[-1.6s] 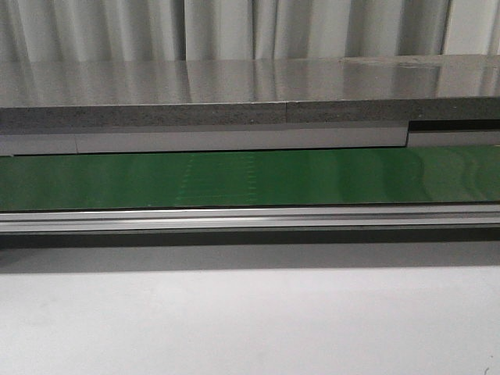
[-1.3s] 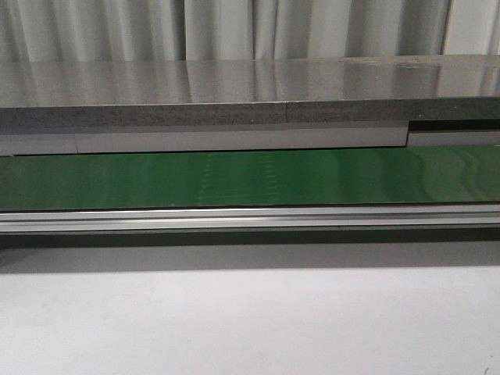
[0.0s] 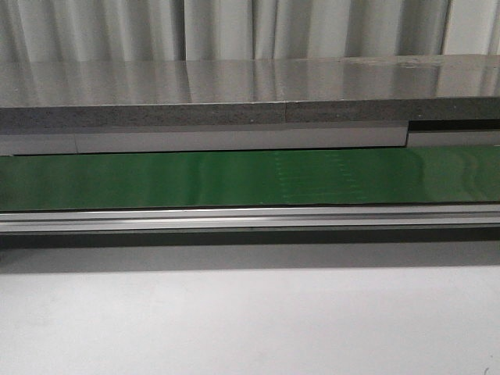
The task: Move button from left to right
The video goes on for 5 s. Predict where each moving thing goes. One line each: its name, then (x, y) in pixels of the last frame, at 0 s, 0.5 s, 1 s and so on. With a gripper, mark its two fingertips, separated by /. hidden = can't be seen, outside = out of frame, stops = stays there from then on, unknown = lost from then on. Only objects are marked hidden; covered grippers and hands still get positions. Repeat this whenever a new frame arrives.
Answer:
yellow-capped black push button: hidden hidden (5, 167) (12, 172) (31, 176) (61, 175) (98, 175) (138, 174) (171, 173) (205, 172) (240, 172)

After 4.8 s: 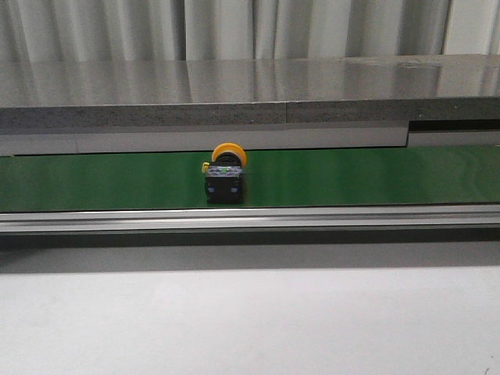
yellow-capped black push button: (225, 172) (263, 171) (301, 171) (339, 170) (377, 170) (403, 162) (411, 144) hidden hidden hidden hidden
robot's right gripper: outside outside outside (458, 134)/outside (380, 138)/(444, 139) (371, 186)/(423, 184) (389, 153)/(425, 152) outside outside outside outside

